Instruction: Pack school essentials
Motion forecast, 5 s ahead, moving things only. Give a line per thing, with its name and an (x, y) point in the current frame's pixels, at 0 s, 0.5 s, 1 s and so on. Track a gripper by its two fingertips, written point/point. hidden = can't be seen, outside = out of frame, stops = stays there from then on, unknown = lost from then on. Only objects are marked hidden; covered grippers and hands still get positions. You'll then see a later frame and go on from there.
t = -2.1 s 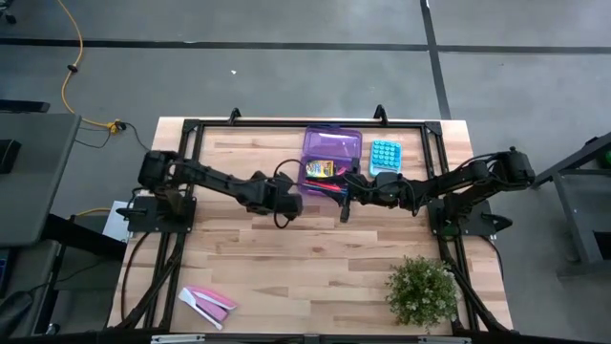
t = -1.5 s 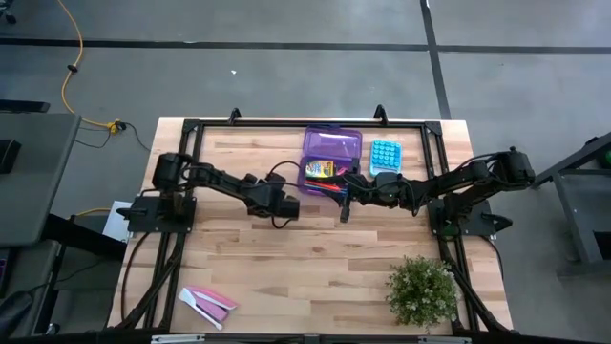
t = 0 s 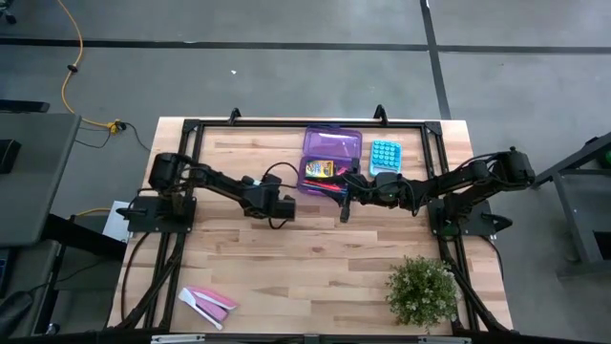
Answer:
light blue sticky note pad: hidden hidden (271, 170) (286, 176) (288, 233) (288, 233) (288, 233) (288, 233) (288, 232) (288, 229) (288, 226)
robot's left gripper: (270, 187)/(270, 187) (271, 174)/(271, 174) (276, 165)/(276, 165) (287, 173)/(287, 173) (289, 174)/(289, 174) (291, 218)/(291, 219) (290, 245)/(288, 255) (296, 247)/(291, 258) (290, 242)/(286, 253) (292, 239)/(289, 246) (290, 236)/(290, 236)

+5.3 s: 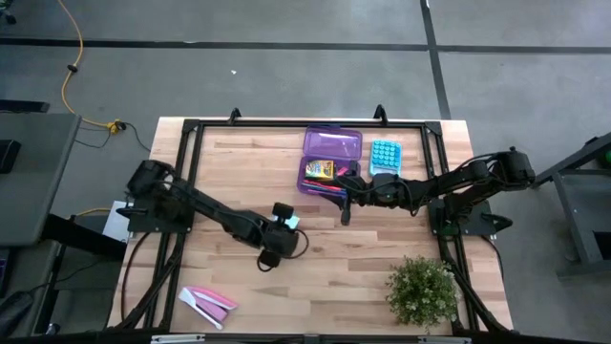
light blue sticky note pad: (287, 224) (286, 212) (283, 203) (281, 197) (289, 192) (305, 190) (318, 187) stops
robot's left gripper: (289, 233)/(289, 233) (285, 224)/(285, 224) (279, 208)/(279, 208) (278, 197)/(278, 197) (281, 186)/(281, 186) (313, 167)/(313, 167) (316, 169)/(316, 169) (278, 185)/(278, 185) (266, 183)/(266, 183) stops

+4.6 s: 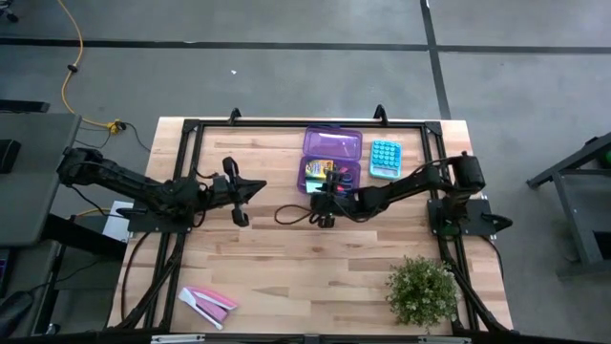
light blue sticky note pad: (318, 187) (318, 187) (318, 186) (323, 187) (327, 187) (333, 183) (339, 178) (344, 175) stops
robot's right gripper: (315, 197)/(316, 189) (315, 198)/(316, 190) (314, 195)/(316, 188) (315, 190)/(316, 189) (318, 185)/(318, 184) (345, 172)/(345, 172) (343, 176)/(343, 176) (342, 176)/(342, 176) (342, 180)/(342, 179) (342, 185)/(343, 177) (349, 166)/(354, 155)

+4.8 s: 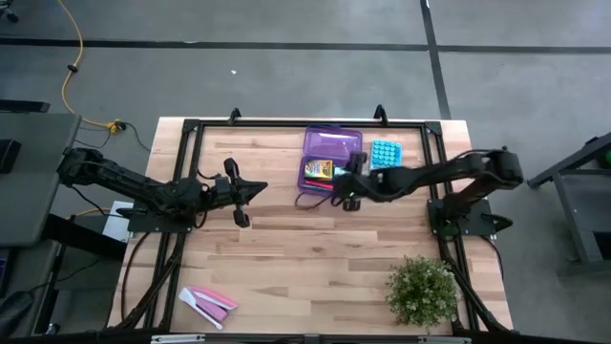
robot's left gripper: (268, 185)/(268, 185) (268, 184)/(268, 184) (268, 184)/(268, 184) (268, 184)/(268, 184) (263, 168)/(263, 168) (274, 176)/(274, 176) (287, 184)/(287, 184) (292, 180)/(292, 180) (287, 169)/(287, 169) (291, 149)/(291, 149) (285, 152)/(285, 152)
robot's right gripper: (340, 181)/(341, 169) (356, 144)/(359, 142) (360, 144)/(360, 144) (361, 133)/(361, 133) (365, 136)/(365, 136) (363, 139)/(363, 139) (360, 138)/(360, 138) (353, 139)/(353, 139) (348, 139)/(348, 139) (354, 132)/(354, 132) (354, 134)/(354, 134)

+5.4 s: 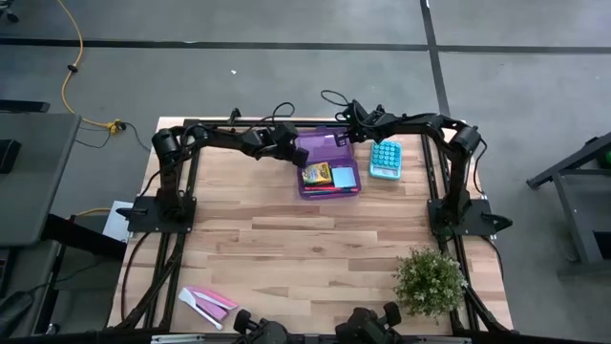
light blue sticky note pad: (344, 177) (340, 176) (336, 176) (335, 179) (335, 182) (335, 182) (335, 182) (335, 183) (334, 185) (331, 187) (317, 190)
purple plastic pencil case: (326, 163) (323, 161) (320, 158) (321, 161) (323, 163) (323, 163) (323, 163) (322, 165) (321, 167) (318, 168) (310, 167)
yellow crayon box: (316, 174) (313, 171) (309, 169) (309, 169) (309, 170) (309, 170) (309, 170) (309, 171) (308, 173) (304, 174) (293, 175)
red and blue pens: (327, 189) (323, 188) (319, 187) (317, 188) (316, 189) (316, 189) (316, 189) (315, 190) (314, 192) (310, 194) (296, 195)
robot's left gripper: (294, 152)/(294, 152) (295, 148)/(295, 148) (292, 144)/(292, 144) (291, 143)/(291, 143) (294, 143)/(294, 143) (290, 140)/(290, 140) (286, 170)/(286, 170) (288, 181)/(288, 181) stops
robot's right gripper: (350, 137)/(350, 137) (349, 137)/(349, 137) (348, 137)/(348, 137) (346, 134)/(346, 134) (342, 136)/(342, 136) (336, 126)/(336, 126) (329, 128)/(334, 123) (328, 133)/(334, 128) (328, 136)/(332, 133) (329, 135)/(329, 135) (325, 132)/(325, 132)

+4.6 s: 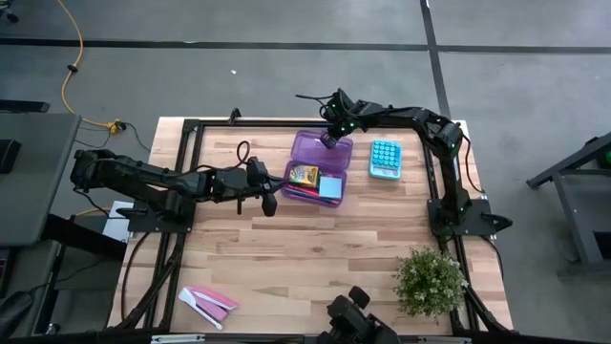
light blue sticky note pad: (330, 187) (313, 191) (299, 208) (291, 225) (297, 229) (313, 186) (310, 179) (304, 188) (311, 184) (313, 181) (319, 173)
purple plastic pencil case: (317, 168) (308, 167) (293, 183) (282, 199) (287, 200) (308, 159) (306, 154) (297, 165) stops
yellow crayon box: (304, 175) (290, 175) (277, 191) (267, 208) (270, 213) (293, 168) (289, 161) (279, 172) (285, 170) (288, 168) (292, 160)
red and blue pens: (309, 194) (293, 196) (278, 212) (268, 228) (274, 231) (292, 186) (288, 180) (282, 192) (288, 190) (291, 186) (297, 177)
robot's left gripper: (288, 182)/(288, 182) (288, 180)/(288, 180) (274, 156)/(274, 156) (244, 152)/(244, 152) (245, 157)/(245, 157) (253, 161)/(253, 161) (259, 163)/(259, 163) (258, 168)/(258, 168) (264, 191)/(264, 191) (278, 190)/(278, 190) (285, 187)/(285, 187)
robot's right gripper: (328, 135)/(328, 135) (324, 133)/(324, 133) (311, 143)/(311, 143) (296, 168)/(296, 168) (301, 164)/(301, 164) (326, 125)/(326, 125) (321, 127)/(321, 127) (319, 132)/(319, 132) (319, 131)/(319, 131) (315, 136)/(315, 136) (304, 156)/(304, 156)

